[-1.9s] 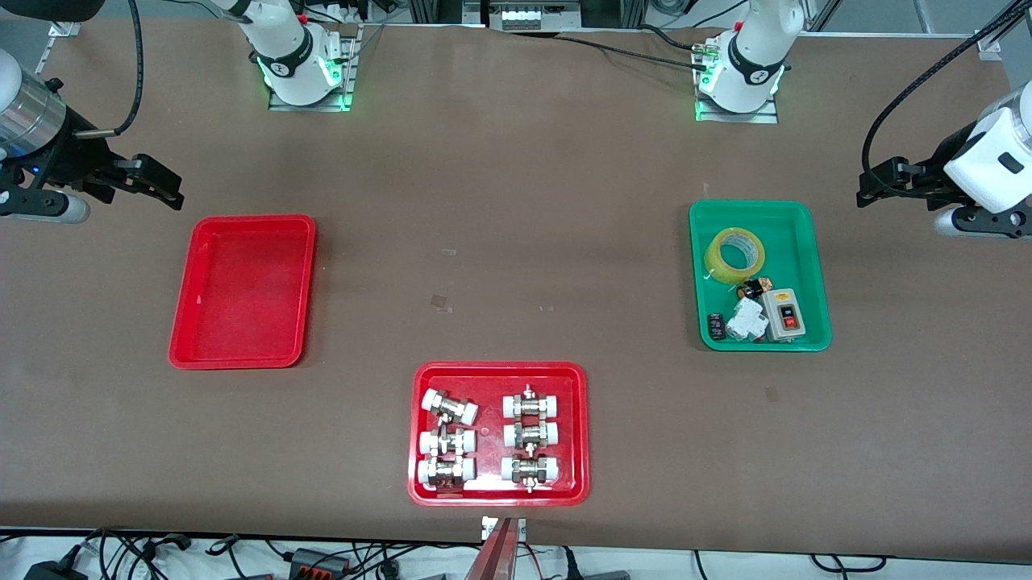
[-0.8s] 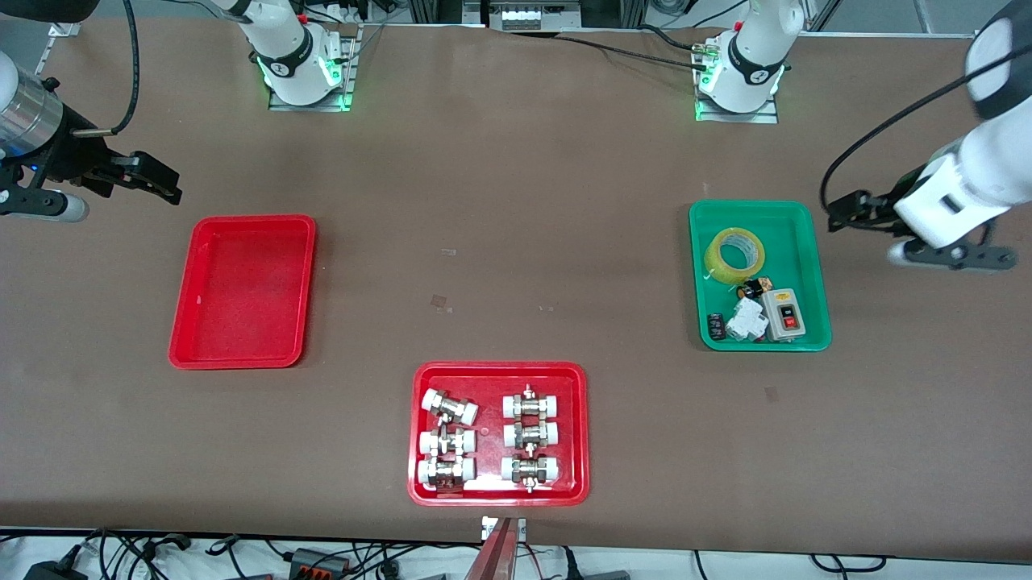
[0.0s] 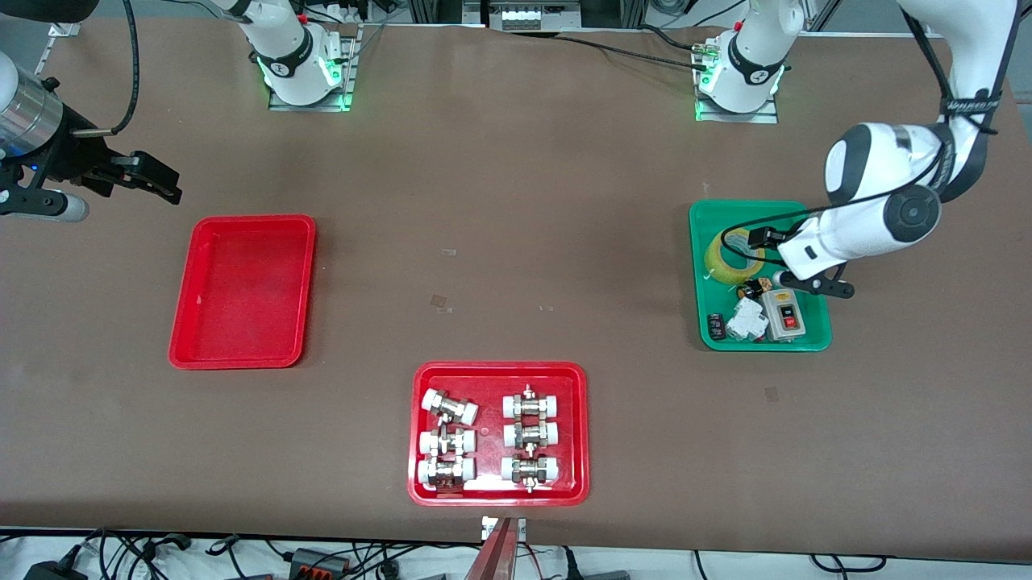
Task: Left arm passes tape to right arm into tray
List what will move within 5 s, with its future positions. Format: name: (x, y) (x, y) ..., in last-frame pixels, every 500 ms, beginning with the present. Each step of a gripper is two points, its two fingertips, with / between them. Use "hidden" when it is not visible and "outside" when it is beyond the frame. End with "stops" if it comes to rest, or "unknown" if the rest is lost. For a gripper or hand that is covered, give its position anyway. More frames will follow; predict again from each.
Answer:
yellow tape roll: (735, 255) (734, 256) (733, 256) (733, 256) (734, 255) (735, 250) (738, 240) (719, 220) (628, 214) (543, 235) (497, 244)
robot's left gripper: (753, 246)/(797, 254) (738, 248)/(778, 257) (734, 250)/(772, 258) (740, 252)/(767, 259) (750, 254)/(763, 257) (752, 254)/(761, 256) (762, 245)/(771, 247) (744, 223)/(754, 228) (653, 217)/(665, 222) (568, 241)/(580, 245) (515, 248)/(526, 252)
robot's right gripper: (113, 191)/(175, 198) (113, 191)/(175, 198) (112, 191)/(175, 198) (112, 191)/(175, 198) (112, 191)/(175, 198) (112, 191)/(175, 198) (112, 191)/(175, 198) (112, 191)/(175, 198) (119, 193)/(181, 200) (178, 212)/(233, 213) (277, 229)/(311, 214)

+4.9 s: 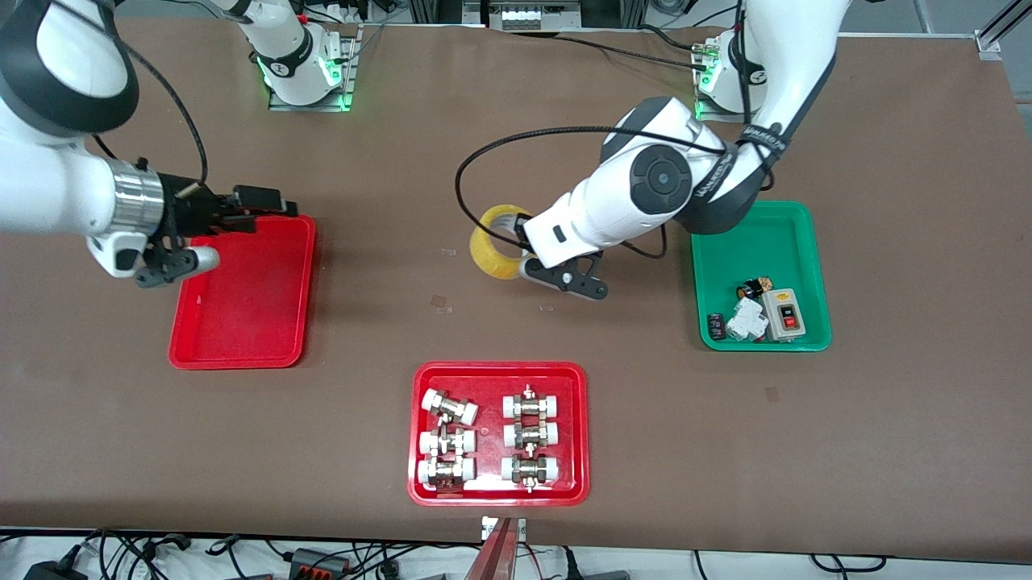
yellow tape roll: (503, 242) (468, 253) (457, 265) (450, 274) (450, 274) (450, 274) (439, 284) (358, 282) (283, 280) (263, 278) (259, 277)
robot's left gripper: (527, 246)/(537, 250) (491, 255)/(502, 258) (480, 267)/(491, 270) (472, 276)/(483, 279) (472, 276)/(483, 279) (470, 277)/(481, 280) (466, 277)/(486, 283) (541, 277)/(590, 290) (685, 257)/(737, 275) (770, 233)/(828, 245) (841, 232)/(905, 238)
robot's right gripper: (258, 226)/(296, 211) (337, 254)/(365, 241) (400, 274)/(431, 261) (426, 277)/(459, 263) (422, 283)/(455, 268) (420, 286)/(440, 277) (416, 289)/(436, 280) (333, 284)/(348, 275) (248, 279)/(259, 268) (236, 278)/(244, 266) (233, 281)/(242, 265)

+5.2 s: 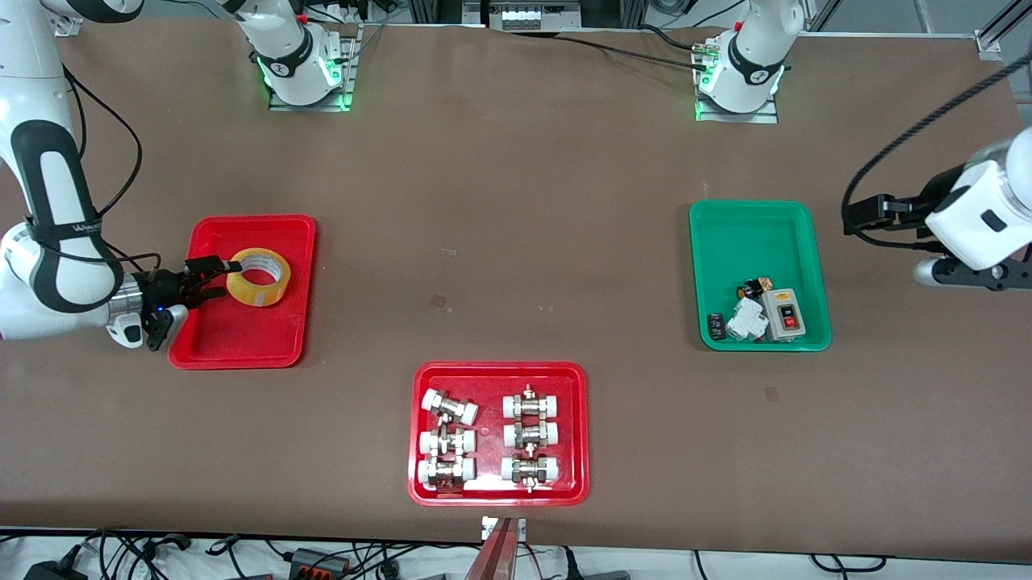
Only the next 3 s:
robot's left gripper: (847, 227)/(914, 231) (855, 203)/(918, 200) (844, 196)/(909, 196) stops
robot's right gripper: (224, 289)/(239, 267) (214, 304)/(234, 275) (180, 307)/(218, 279) (169, 240)/(226, 229) (137, 193)/(199, 186) (108, 187)/(175, 182) (97, 192)/(165, 188)

